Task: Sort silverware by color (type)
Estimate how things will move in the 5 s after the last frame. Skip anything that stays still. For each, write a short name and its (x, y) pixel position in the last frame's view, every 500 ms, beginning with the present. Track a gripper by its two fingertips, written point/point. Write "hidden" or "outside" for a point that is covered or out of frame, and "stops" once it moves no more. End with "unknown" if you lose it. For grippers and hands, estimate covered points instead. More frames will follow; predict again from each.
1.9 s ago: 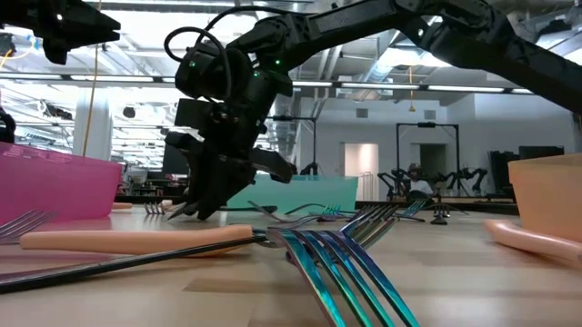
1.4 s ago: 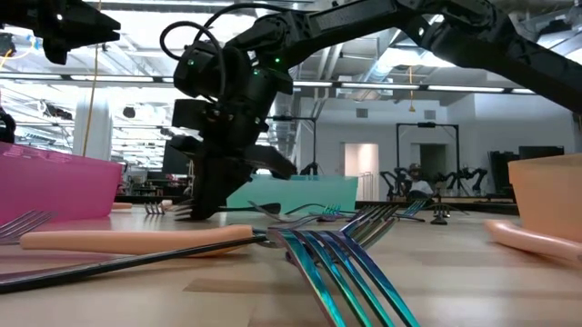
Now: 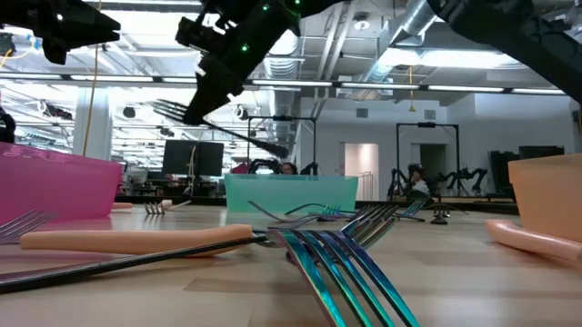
black fork: (218, 128) (239, 144) (260, 160) (327, 111) (418, 115) (517, 103) hidden hidden hidden hidden hidden
robot's right gripper: (188, 120)/(188, 120) (215, 148)/(215, 148) (209, 179)/(209, 179) (300, 118)/(300, 117) (381, 127)/(381, 126) (487, 116)/(488, 115) outside outside outside outside outside

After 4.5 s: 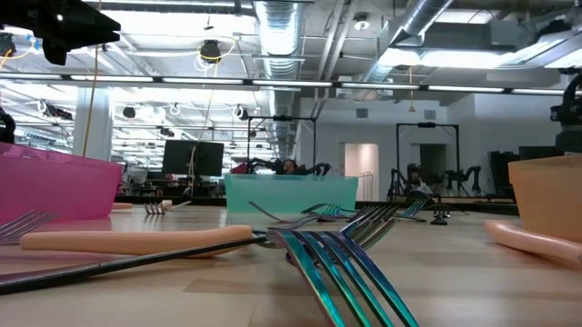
iridescent fork: (296, 215) (296, 215) (296, 215) (296, 215) (296, 215) (296, 215) (296, 215) (298, 215) (300, 213) (292, 204) (281, 183)
iridescent fork: (306, 219) (306, 219) (306, 219) (306, 219) (306, 219) (306, 219) (306, 219) (304, 219) (294, 219) (280, 217) (275, 216)
robot's right gripper: outside outside outside outside (541, 119)/(554, 131) (363, 47)/(361, 58) (313, 134)/(309, 137) (315, 213)/(309, 209) (316, 223)/(314, 221) (312, 219)/(312, 218) (283, 184)/(283, 184)

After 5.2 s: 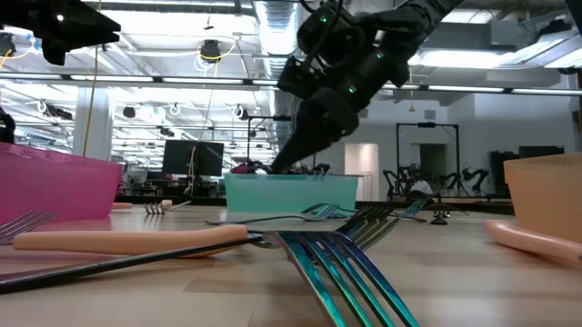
iridescent fork: (276, 172) (276, 138) (283, 133) (293, 140) (296, 153) (299, 156) hidden hidden hidden hidden hidden
robot's right gripper: (272, 167)/(272, 167) (256, 132)/(256, 132) (270, 130)/(270, 130) (279, 133)/(279, 133) (278, 151)/(278, 151) (286, 156)/(286, 157) (286, 188)/(286, 189) (289, 189)/(289, 190) (289, 185)/(290, 185) (288, 179)/(288, 179) (285, 185)/(285, 185)

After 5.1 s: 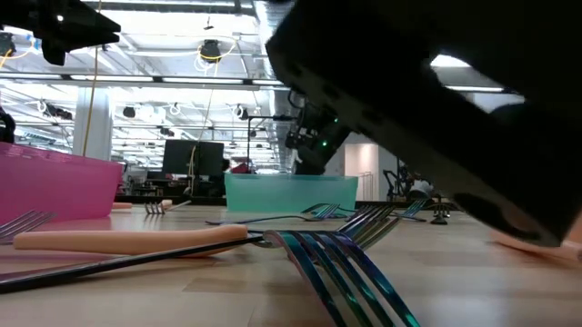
robot's right gripper: (286, 191)/(286, 191) (287, 201)/(287, 201) (288, 201)/(288, 201) (287, 200)/(287, 200) (287, 200)/(287, 200) (287, 200)/(287, 200) (287, 169)/(287, 170) (313, 111)/(313, 112) (343, 100)/(342, 103) (403, 58)/(396, 64) (544, 75)/(522, 85)

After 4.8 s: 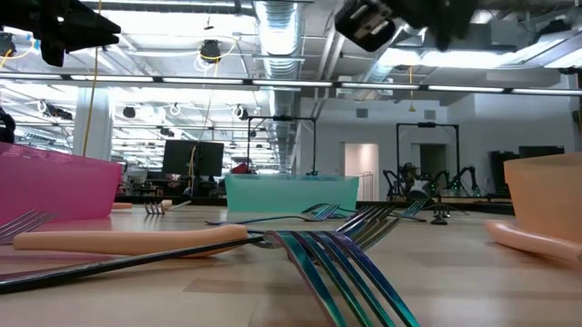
peach-handled fork: (537, 242) (537, 242) (537, 243) (539, 244) (510, 256) (428, 245) (385, 203) (323, 130) (262, 57) (206, 32) (99, 28)
robot's right gripper: (471, 41)/(456, 50) (514, 105)/(491, 112) (550, 141)/(472, 153) (560, 243)/(490, 239) (513, 245)/(482, 242) (502, 242)/(478, 239) (489, 222)/(468, 221) (437, 164)/(421, 165) (297, 101)/(289, 99) (213, 54)/(212, 51) (98, 38)/(99, 33)

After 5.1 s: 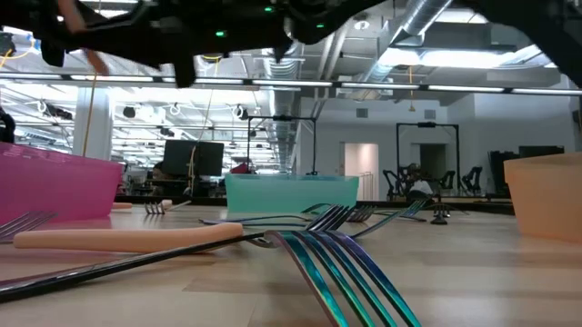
peach-handled fork: (76, 27) (59, 50) (41, 73) (31, 134) (25, 138) (30, 145) (50, 153) hidden hidden hidden hidden
robot's right gripper: (75, 35)/(76, 29) (36, 61)/(38, 55) (55, 96)/(55, 89) (54, 151)/(52, 140) (57, 157)/(51, 143) (61, 164)/(55, 150) (70, 170)/(60, 148) (66, 161)/(59, 139) (88, 112)/(89, 96) (195, 95)/(192, 92) (284, 126)/(274, 127)

